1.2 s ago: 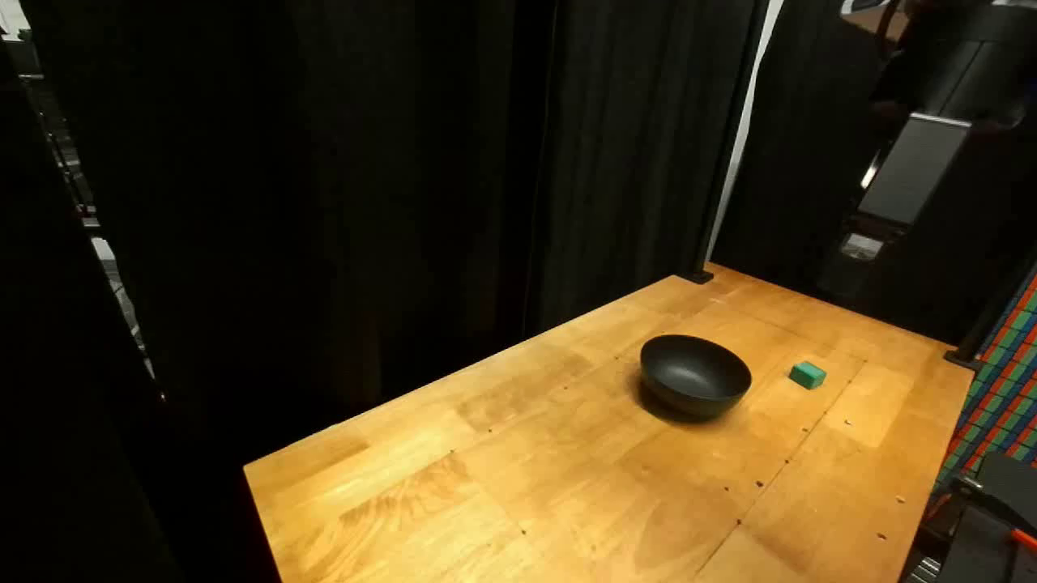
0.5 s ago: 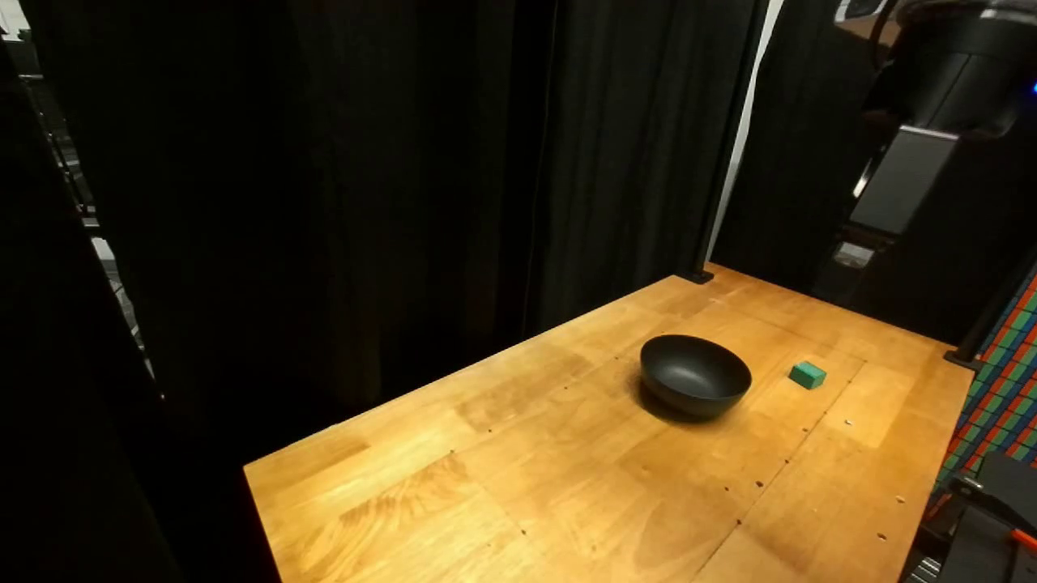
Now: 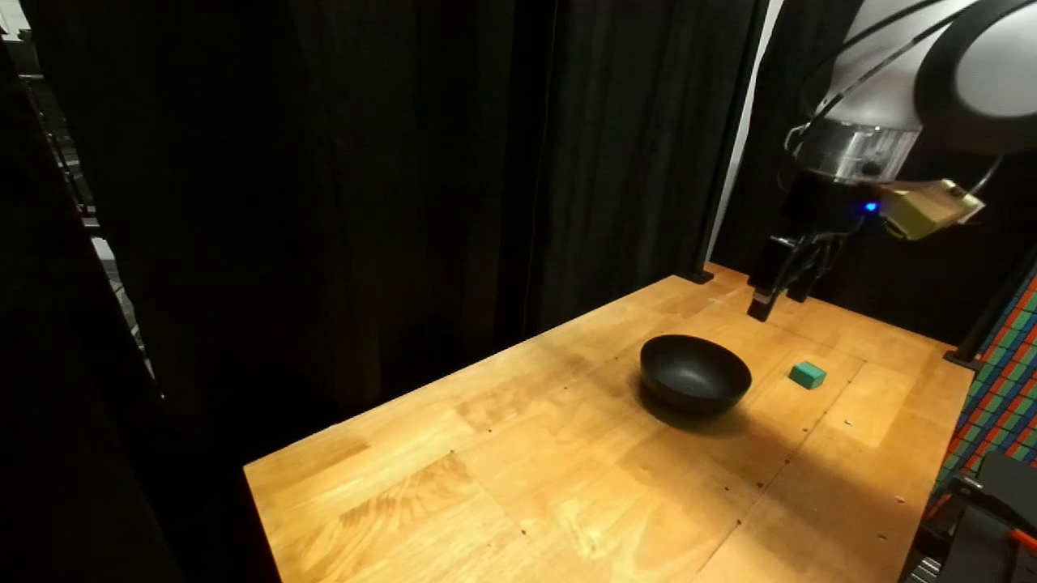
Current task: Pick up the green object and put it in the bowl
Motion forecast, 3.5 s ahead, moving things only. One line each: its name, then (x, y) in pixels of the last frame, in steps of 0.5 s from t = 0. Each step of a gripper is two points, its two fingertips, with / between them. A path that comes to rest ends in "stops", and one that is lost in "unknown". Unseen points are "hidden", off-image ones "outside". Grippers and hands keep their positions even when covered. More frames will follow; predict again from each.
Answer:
green block: (807, 376) (807, 376) (807, 376) (807, 376) (807, 376) (805, 379) (773, 345) (713, 372)
gripper: (795, 300)/(759, 318) (823, 342)/(777, 352) (817, 353)/(769, 358) (822, 359)/(775, 363) (829, 373)/(788, 376) (815, 378)/(792, 378) (781, 345)/(758, 345) (733, 330)/(709, 329)

